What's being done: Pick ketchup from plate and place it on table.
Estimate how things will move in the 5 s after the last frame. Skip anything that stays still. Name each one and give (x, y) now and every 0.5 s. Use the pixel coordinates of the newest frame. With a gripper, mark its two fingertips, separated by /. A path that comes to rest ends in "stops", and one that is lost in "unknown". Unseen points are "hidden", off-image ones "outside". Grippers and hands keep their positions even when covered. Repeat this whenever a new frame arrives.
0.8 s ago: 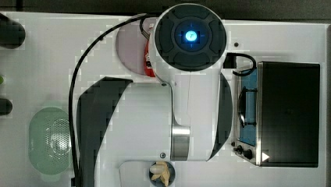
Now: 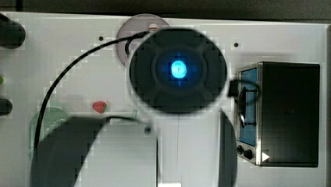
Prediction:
red ketchup bottle: (154, 53) hidden hidden hidden hidden (149, 46) (153, 41) (175, 41) (195, 76) (192, 91) (185, 101)
robot gripper: (154, 82)/(197, 82) (152, 35)/(183, 35) (141, 44)/(167, 48) (137, 43)/(157, 54) (140, 44)/(155, 54) (142, 44)/(154, 53) (144, 39)/(157, 49) (167, 40)/(181, 51) (189, 72)/(202, 84) (187, 86)/(199, 97) (181, 95)/(191, 106)

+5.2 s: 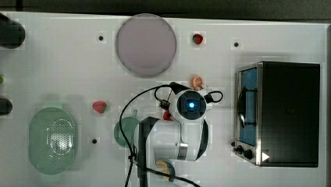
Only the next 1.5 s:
robot gripper: (178, 99)/(188, 109) (174, 93)/(193, 112) (173, 83)/(197, 105) (173, 74)/(200, 98)

